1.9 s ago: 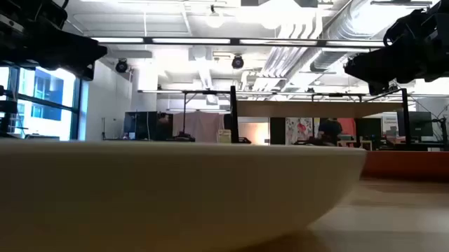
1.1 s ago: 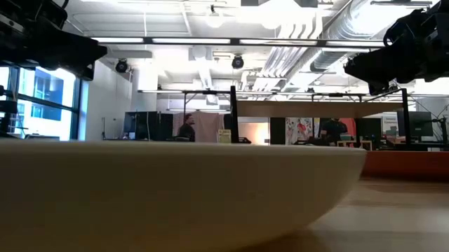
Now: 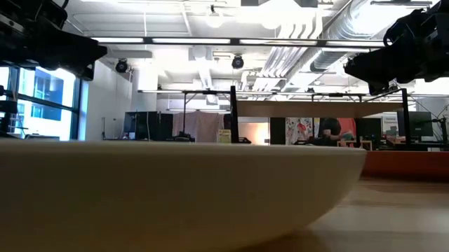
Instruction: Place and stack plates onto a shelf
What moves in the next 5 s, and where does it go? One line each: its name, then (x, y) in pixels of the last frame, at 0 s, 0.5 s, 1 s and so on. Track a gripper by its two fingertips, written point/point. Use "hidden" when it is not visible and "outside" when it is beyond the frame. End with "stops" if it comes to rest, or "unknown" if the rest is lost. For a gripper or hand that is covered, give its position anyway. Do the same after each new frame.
robot's left gripper: (105, 50)/(97, 45) (105, 50)/(97, 45) (105, 50)/(97, 45) (110, 53)/(104, 48) (116, 43)/(112, 35) (103, 2)/outside outside outside outside outside outside
robot's right gripper: (352, 64)/(345, 72) (352, 64)/(345, 72) (352, 64)/(345, 72) (352, 64)/(345, 72) (352, 64)/(345, 72) (352, 63)/(345, 72) (342, 43)/(340, 56) outside outside/(334, 7) (324, 28)/(328, 43) (324, 68)/(334, 81)

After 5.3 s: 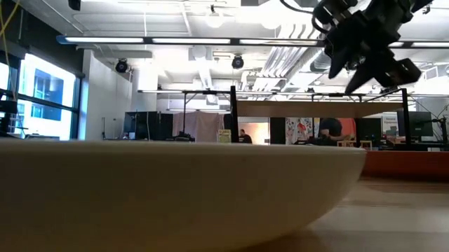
orange plate: (420, 164) (420, 164) (420, 164) (420, 164) (420, 164) (420, 164) (420, 164) (419, 163) (417, 155) (408, 137) (398, 125)
robot's right gripper: (333, 81)/(346, 94) (380, 101)/(399, 112) (395, 130)/(411, 140) (393, 142)/(402, 150) (389, 143)/(395, 150) (383, 144)/(389, 151) (389, 167)/(396, 170) (390, 169)/(392, 170) (389, 149)/(389, 149) (377, 118)/(377, 118) (367, 95)/(368, 95)

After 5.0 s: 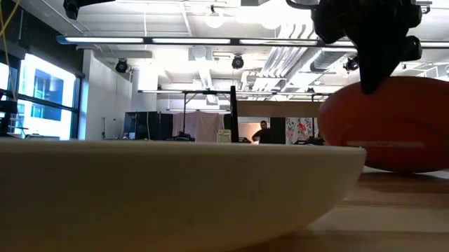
orange plate: (398, 125) (386, 111) (370, 94) (351, 76) (331, 58) (324, 54) (324, 60) (324, 65) (323, 73) (331, 74) (339, 75)
robot's right gripper: (367, 95)/(368, 95) (353, 76)/(353, 76) (336, 37)/(336, 37) (325, 10)/(325, 10) (317, 27)/(317, 27) (311, 44)/(311, 44) (314, 52)/(314, 52) (315, 60)/(315, 60) (309, 66)/(309, 66) (311, 69)/(311, 69) (320, 64)/(320, 64)

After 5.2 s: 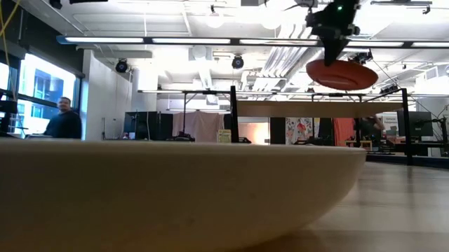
orange plate: (342, 75) (338, 83) (339, 90) (342, 93) stops
robot's left gripper: outside (107, 1)/outside (105, 2)/outside (105, 2)/outside (105, 2)/outside (105, 2)/outside (105, 2)/outside outside outside outside outside
robot's right gripper: (327, 66)/(327, 66) (330, 73)/(330, 73) (335, 82)/(335, 82) (338, 87)/(338, 87) (337, 95)/(337, 95) (337, 95)/(337, 95) (339, 95)/(339, 94) (331, 81)/(332, 81) (313, 53)/(315, 54) stops

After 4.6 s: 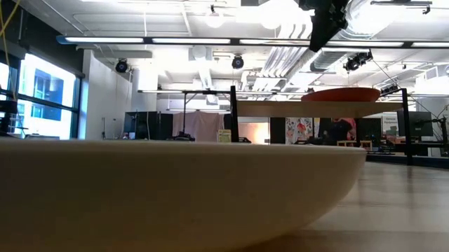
robot's left gripper: outside outside (173, 50)/(173, 49) (165, 104)/(163, 104) (166, 131)/(163, 131) (162, 148)/(158, 149) (165, 149)/(160, 150) (162, 157)/(157, 158) (166, 158)/(162, 159) (164, 158)/(164, 158) (165, 146)/(165, 146)

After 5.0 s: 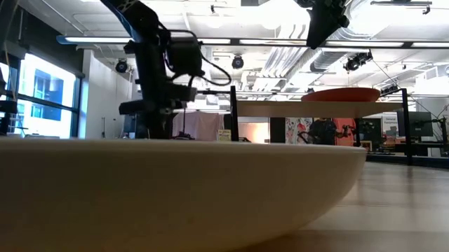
pink plate: hidden hidden (183, 81) (192, 74) (200, 65) (204, 58) (204, 76) (205, 76) (207, 73) (212, 71) (212, 73)
robot's left gripper: (165, 146)/(165, 146) (162, 118)/(162, 118) (161, 91)/(161, 91) (164, 79)/(164, 79) (163, 72)/(163, 72) (159, 69)/(159, 69) (156, 83)/(156, 83) (157, 83)/(157, 83) (160, 81)/(160, 81) (166, 78)/(166, 78) (167, 77)/(165, 79)
robot's right gripper: (309, 47)/(312, 49) (307, 46)/(311, 48) (303, 44)/(309, 48) (300, 39)/(307, 44) (282, 45)/(289, 50) (259, 46)/(267, 52) (257, 48)/(266, 54) (252, 61)/(261, 66) (250, 71)/(259, 75) (254, 74)/(255, 75) (255, 75)/(255, 75)

